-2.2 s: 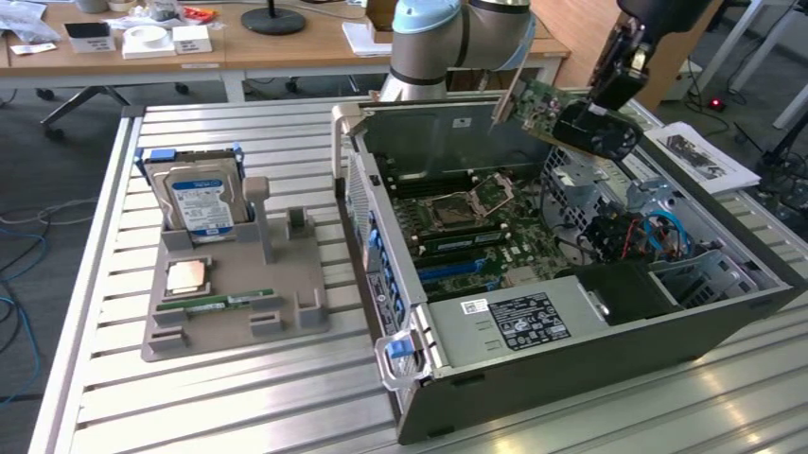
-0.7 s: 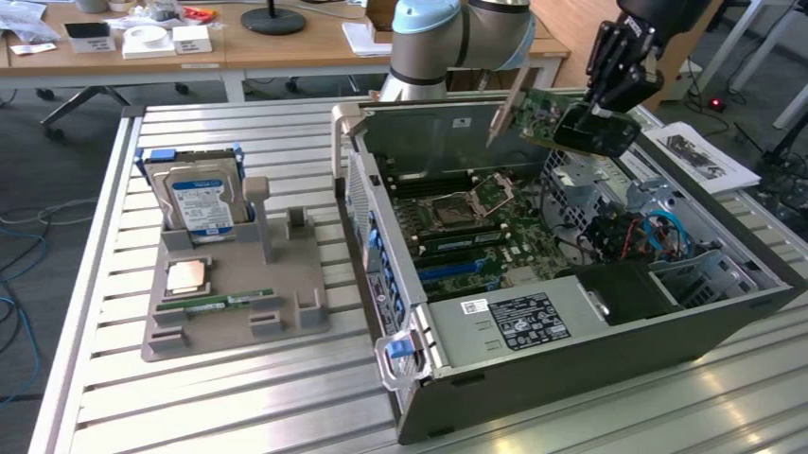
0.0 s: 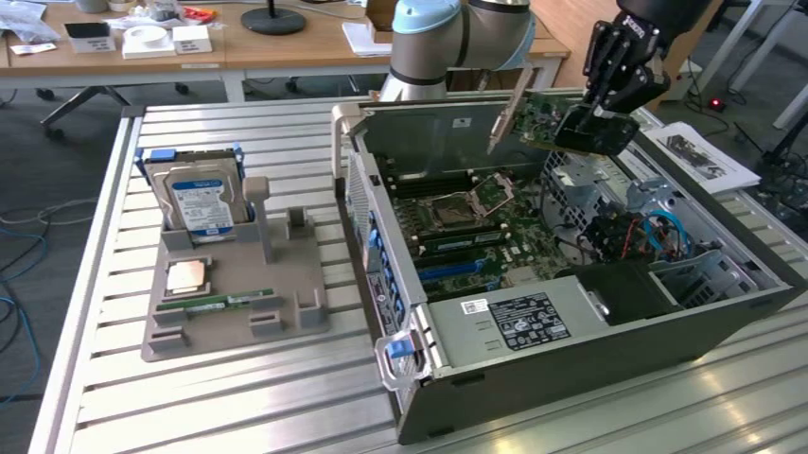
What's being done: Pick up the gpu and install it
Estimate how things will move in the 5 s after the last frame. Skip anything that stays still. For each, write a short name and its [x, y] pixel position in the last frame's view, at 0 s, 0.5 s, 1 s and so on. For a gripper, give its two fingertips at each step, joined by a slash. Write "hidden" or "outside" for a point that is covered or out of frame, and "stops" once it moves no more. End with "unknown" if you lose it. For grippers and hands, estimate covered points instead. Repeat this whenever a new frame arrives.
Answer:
graphics card: [566, 124] [566, 125] [566, 127] [566, 129] [567, 131] [568, 133] [565, 134] [558, 136] [552, 137] [547, 138] [541, 138]
gripper: [581, 121]/[586, 130] [581, 122]/[587, 130] [581, 123]/[588, 132] [582, 125]/[589, 133] [583, 126]/[591, 135] [586, 128]/[593, 136] [581, 129]/[588, 137] [573, 130]/[581, 138] [565, 130]/[573, 139] [557, 130]/[564, 139] [554, 130]/[561, 139]

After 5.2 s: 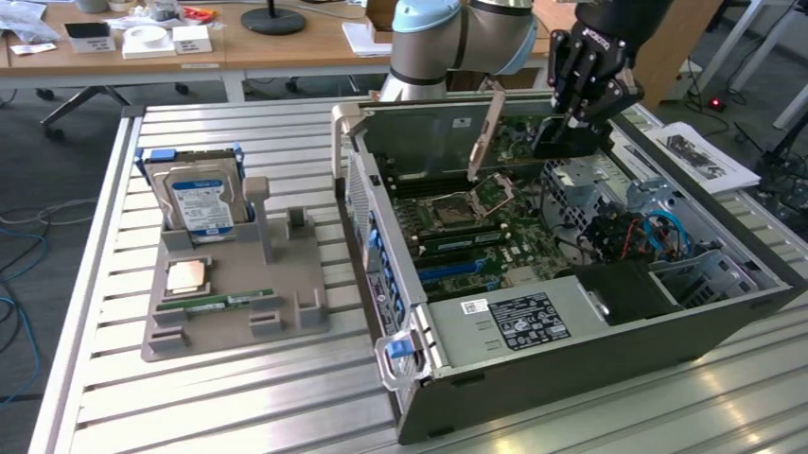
graphics card: [539, 139] [534, 144] [530, 149] [525, 155] [520, 160] [518, 162] [515, 166] [511, 170] [506, 176] [501, 182] [497, 187]
gripper: [553, 131]/[561, 140] [549, 137]/[556, 146] [543, 143]/[550, 152] [539, 148]/[546, 157] [536, 153]/[543, 162] [535, 154]/[542, 163] [531, 159]/[537, 168] [526, 164]/[532, 174] [520, 169]/[526, 179] [516, 174]/[521, 183] [512, 178]/[518, 188]

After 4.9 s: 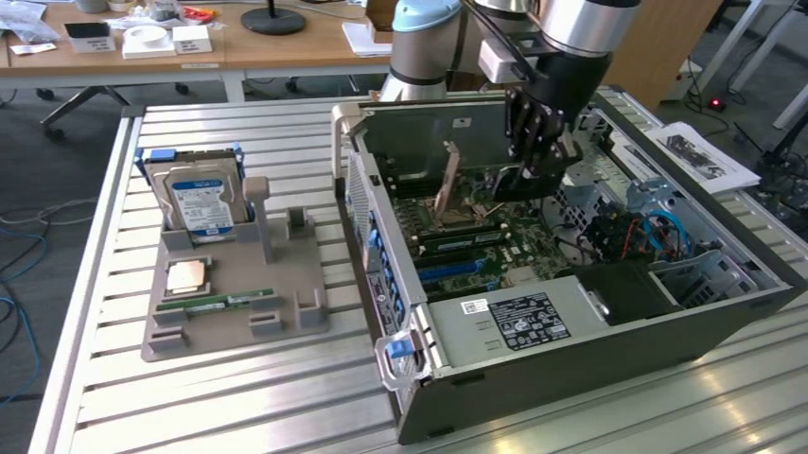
graphics card: [497, 187] [495, 189] [493, 191] [492, 193] [492, 196] [492, 200] [491, 204] [489, 207] [487, 211] stops
gripper: [513, 178]/[518, 187] [512, 179]/[518, 188] [509, 181]/[514, 191] [507, 184]/[513, 193] [509, 188]/[515, 197] [510, 191]/[516, 201] [509, 194]/[514, 204] [506, 198]/[512, 208] [504, 202]/[510, 211] stops

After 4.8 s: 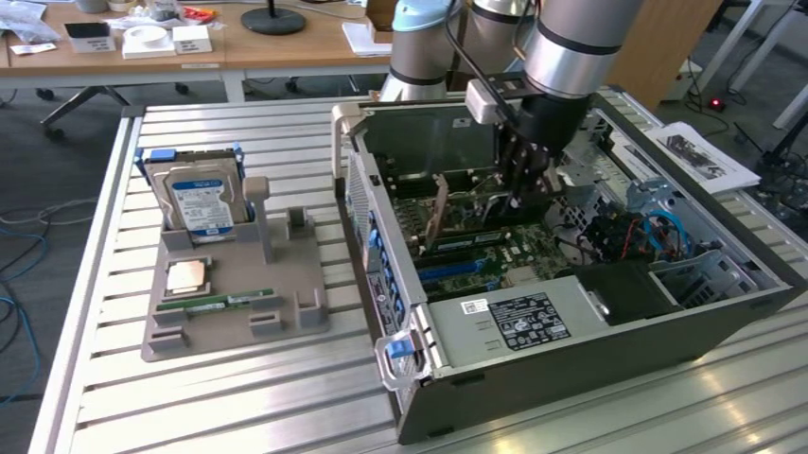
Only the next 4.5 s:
graphics card: [485, 214] [483, 217] [481, 219] [479, 223] [478, 226] [478, 228] [476, 229] [474, 229] [471, 230] [468, 232]
gripper: [502, 204]/[508, 214] [500, 207]/[505, 216] [498, 210]/[504, 220] [497, 213]/[503, 223] [496, 217]/[501, 226] [495, 218]/[500, 228] [492, 219]/[497, 229] [490, 219]/[496, 229] stops

